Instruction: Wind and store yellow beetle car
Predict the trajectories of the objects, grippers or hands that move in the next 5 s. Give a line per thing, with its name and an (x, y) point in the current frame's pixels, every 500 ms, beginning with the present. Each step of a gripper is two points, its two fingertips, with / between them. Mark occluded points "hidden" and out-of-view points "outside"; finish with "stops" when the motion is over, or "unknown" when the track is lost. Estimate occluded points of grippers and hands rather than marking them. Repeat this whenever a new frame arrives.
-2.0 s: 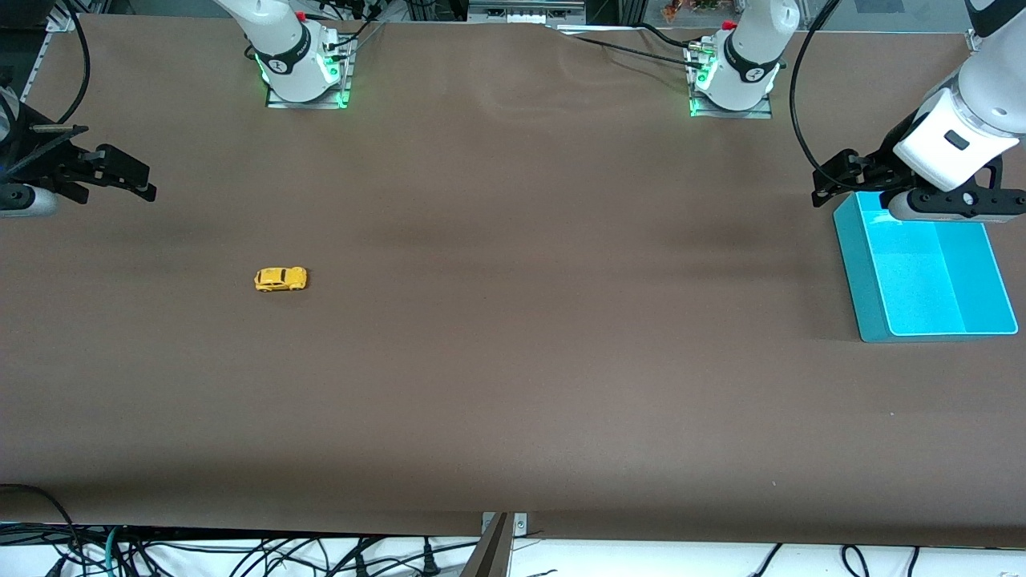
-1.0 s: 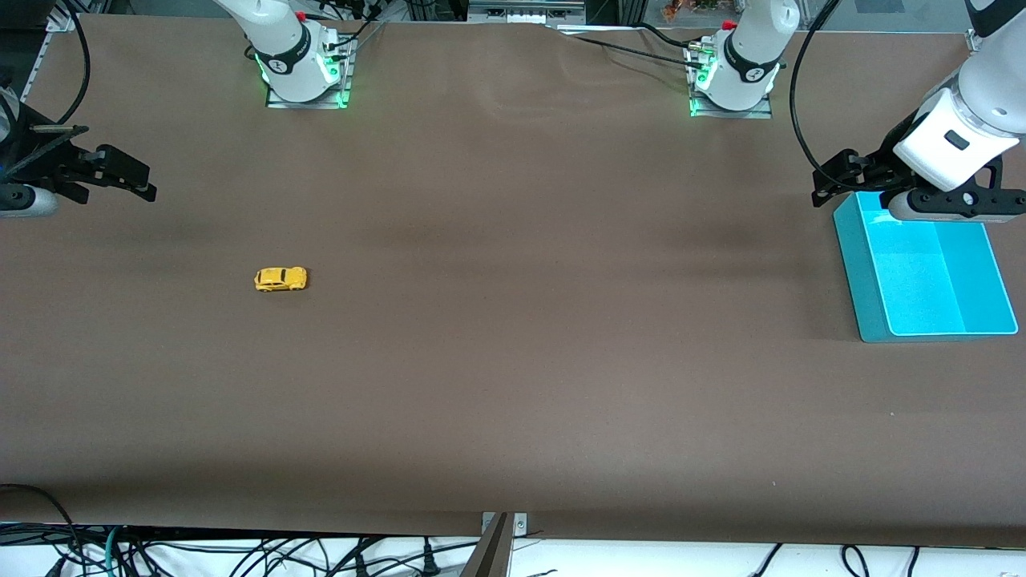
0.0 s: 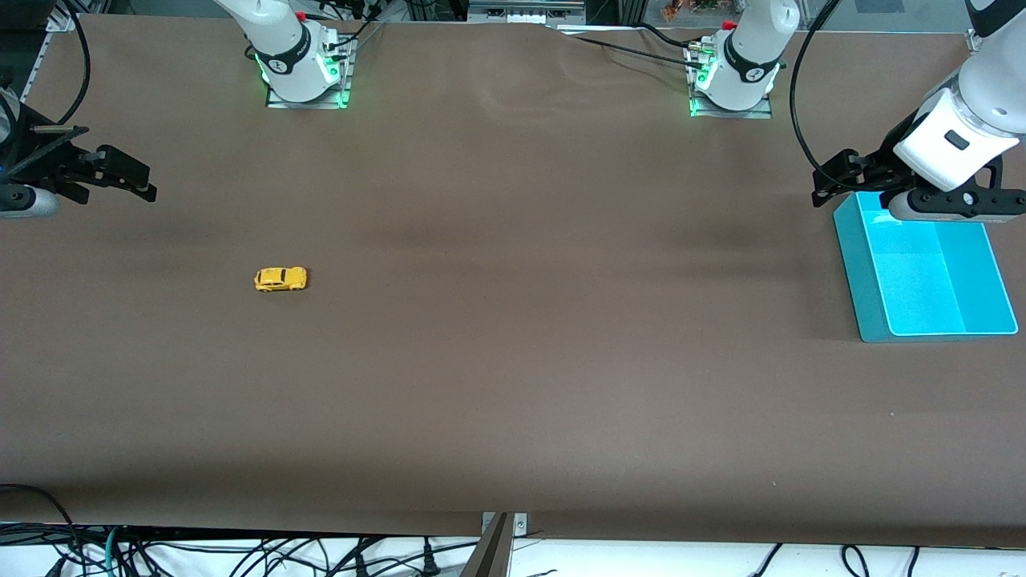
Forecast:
robot's right gripper: (89, 198)/(151, 195) (89, 198)/(151, 195) (89, 198)/(151, 195) (89, 198)/(151, 195) (89, 198)/(151, 195) (89, 198)/(151, 195) (89, 198)/(151, 195) (89, 198)/(151, 195) (124, 205)/(183, 189) (199, 262)/(238, 226) (254, 282)/(270, 240)

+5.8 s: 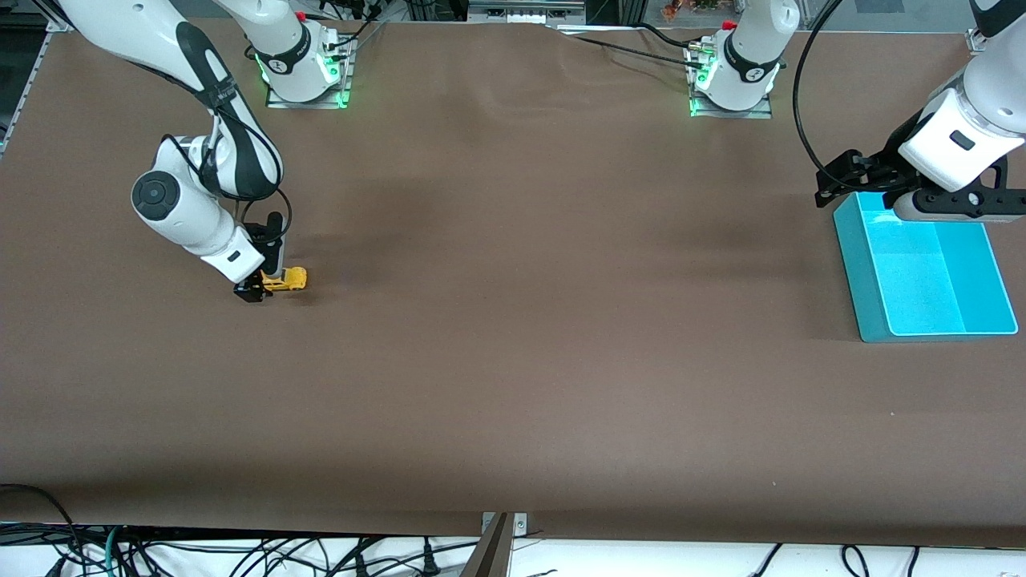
yellow beetle toy car: (281, 279) (291, 278) (302, 276) (312, 276) (308, 278) (270, 281) (229, 278) (221, 276) (319, 281) (491, 290) (676, 296)
robot's right gripper: (266, 294)/(271, 257) (271, 289)/(273, 271) (284, 289)/(286, 270) (304, 285)/(306, 267) (304, 287)/(306, 269) (256, 291)/(258, 273) (211, 287)/(214, 269) (201, 285)/(204, 266) (212, 304)/(217, 263) (187, 319)/(199, 275) (156, 276)/(195, 235)

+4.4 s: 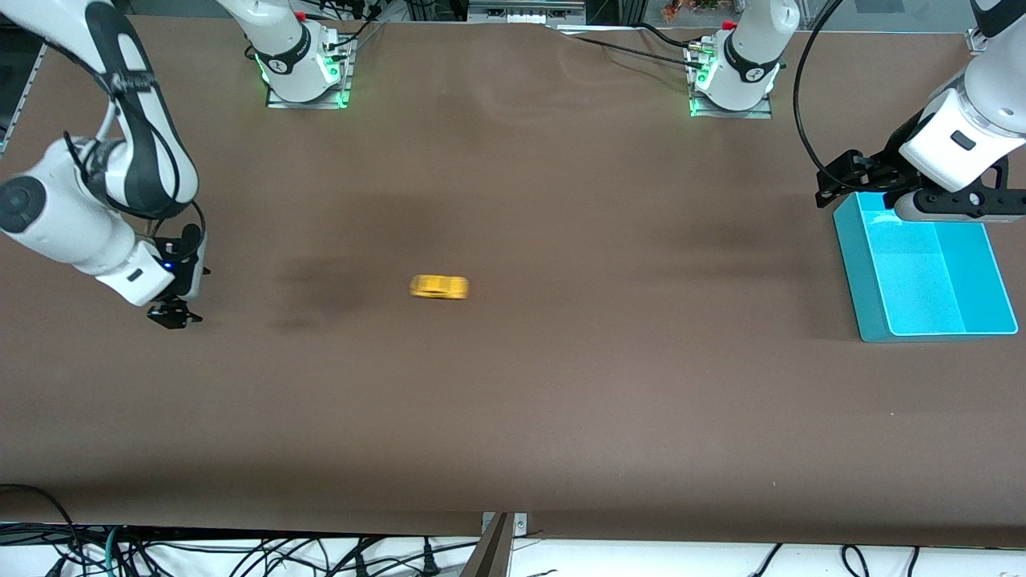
yellow beetle toy car: (439, 287) (640, 295) (817, 299) (824, 300) (824, 300) (824, 300) hidden hidden (824, 300) (821, 295) (817, 289)
robot's left gripper: (821, 201)/(883, 202) (821, 201)/(883, 202) (821, 201)/(882, 202) (809, 208)/(869, 210) (797, 219)/(851, 239) (796, 246)/(833, 283) (809, 273)/(822, 316) (832, 281)/(833, 323) (818, 279)/(820, 318) (824, 285)/(826, 308) (812, 282)/(812, 303)
robot's right gripper: (195, 318)/(203, 275) (160, 286)/(194, 243) (155, 245)/(208, 221) (148, 222)/(205, 212) (135, 211)/(193, 205) (101, 197)/(160, 192) (100, 199)/(160, 194) stops

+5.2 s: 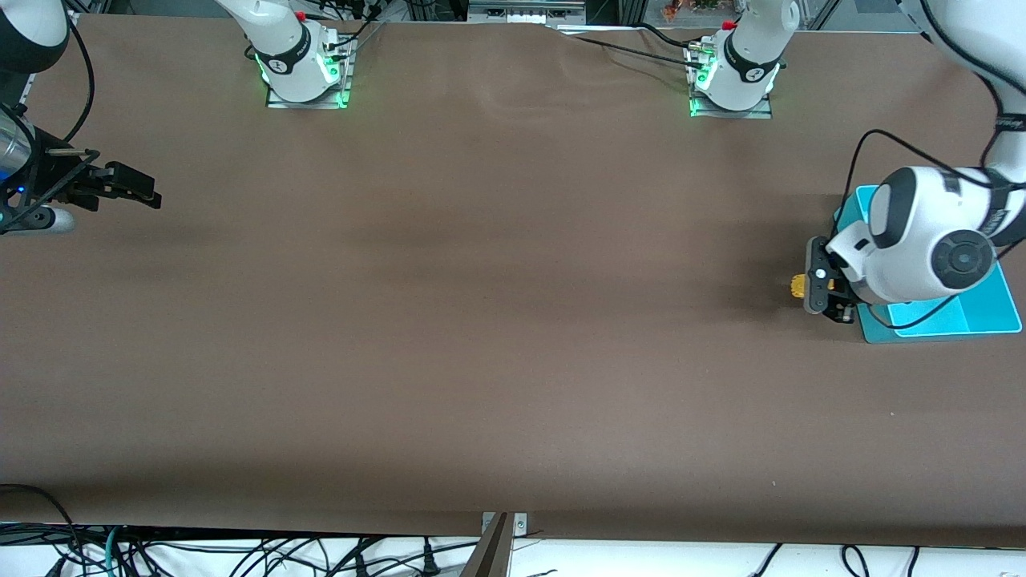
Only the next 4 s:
yellow beetle toy car: (816, 287) (852, 275) (888, 264) (898, 259) stops
robot's left gripper: (821, 277)/(821, 299) (914, 251)/(914, 274) (903, 250)/(903, 270) (913, 243)/(913, 281) (939, 251)/(944, 301) (874, 243)/(884, 297) (837, 233)/(868, 281) (847, 235)/(904, 254) (858, 218)/(916, 220)

